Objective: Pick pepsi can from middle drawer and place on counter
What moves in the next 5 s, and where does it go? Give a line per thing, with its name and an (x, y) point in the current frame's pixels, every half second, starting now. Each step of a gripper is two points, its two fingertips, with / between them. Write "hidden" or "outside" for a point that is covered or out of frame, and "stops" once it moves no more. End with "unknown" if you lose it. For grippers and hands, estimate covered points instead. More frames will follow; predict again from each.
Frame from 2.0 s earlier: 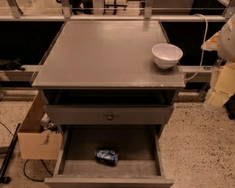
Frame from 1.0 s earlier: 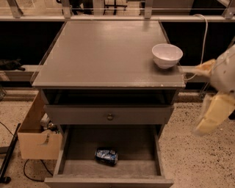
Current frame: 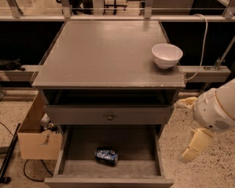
robot gripper: (180, 160)/(177, 103) (168, 166)/(171, 110) (145, 180)/(161, 128) (138, 179)/(158, 132) (134, 171)/(155, 130) (127, 165)/(148, 128) (121, 157)/(142, 124) (116, 164)/(135, 131) (113, 172)/(131, 140) (110, 175)/(128, 144) (107, 172)/(125, 143)

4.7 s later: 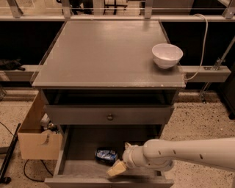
blue pepsi can: (106, 156) (106, 156) (106, 156) (106, 156) (106, 156) (107, 155) (107, 154) (107, 154) (106, 154) (108, 152) (114, 149)
robot gripper: (108, 173)/(126, 144) (106, 171)/(125, 143) (106, 170)/(124, 143) (105, 169)/(124, 142) (105, 168)/(123, 141) (105, 165)/(120, 144) (106, 162)/(117, 146) (106, 160)/(114, 148) (105, 161)/(114, 149) (108, 159)/(117, 147) (114, 156)/(123, 144)

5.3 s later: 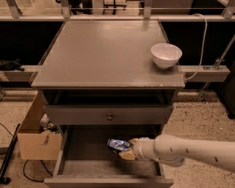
blue pepsi can: (120, 146) (126, 140) (133, 133) (128, 127) (124, 120) (117, 108) (106, 87) (105, 82) (101, 75) (97, 68) (98, 64)
robot gripper: (120, 154)/(129, 142) (127, 149)/(135, 135) (133, 143)/(142, 127) (130, 137)/(137, 119) (127, 131)/(133, 111) (121, 120)/(127, 98) (112, 97)/(116, 75) (111, 92)/(114, 70) (106, 84)/(109, 64) (103, 76)/(105, 58) (103, 71)/(105, 54)

